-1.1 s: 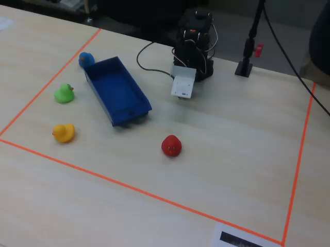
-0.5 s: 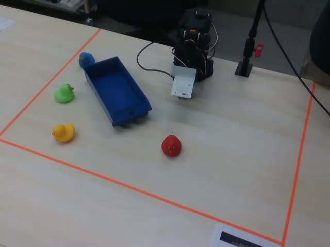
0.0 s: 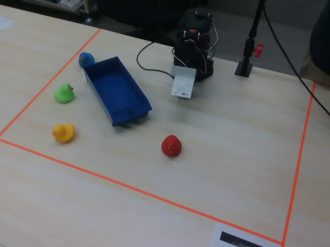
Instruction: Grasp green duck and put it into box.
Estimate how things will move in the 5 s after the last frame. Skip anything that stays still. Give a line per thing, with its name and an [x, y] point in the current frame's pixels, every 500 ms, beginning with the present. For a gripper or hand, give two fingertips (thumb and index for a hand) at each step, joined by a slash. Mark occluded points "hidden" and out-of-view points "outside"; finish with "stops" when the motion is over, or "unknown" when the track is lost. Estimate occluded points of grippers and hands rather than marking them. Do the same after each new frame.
human hand on the right: outside outside outside outside outside outside outside [310, 98]/[312, 105] [309, 109]/[311, 118] [307, 121]/[310, 130] [315, 118]/[319, 128]
gripper: [181, 98]/[181, 98] [181, 98]/[181, 98] [181, 98]/[181, 98] [181, 98]/[181, 98] [171, 84]/[171, 84] [103, 53]/[103, 54] [45, 52]/[46, 58] [39, 75]/[40, 82] [61, 84]/[63, 92] [65, 93]/[68, 102] [63, 95]/[64, 98]

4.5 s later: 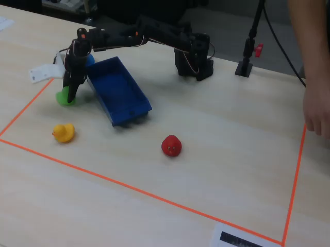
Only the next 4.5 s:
green rubber duck: [66, 96] [66, 97] [67, 97] [88, 81] [110, 64] [107, 77] [109, 89] stops
human hand on the right: [307, 121]/[310, 130] [315, 118]/[319, 128] [323, 114]/[327, 125] outside outside outside outside outside outside outside
human hand on the left: outside outside outside outside [32, 2]/[39, 2] [35, 12]/[42, 12] outside outside outside outside
gripper: [65, 93]/[68, 102] [63, 95]/[64, 98] [63, 95]/[64, 97] [78, 66]/[79, 68] [106, 63]/[107, 65] [104, 76]/[105, 78] [104, 77]/[108, 85] [96, 72]/[96, 72] [177, 87]/[177, 87] [180, 99]/[180, 99]

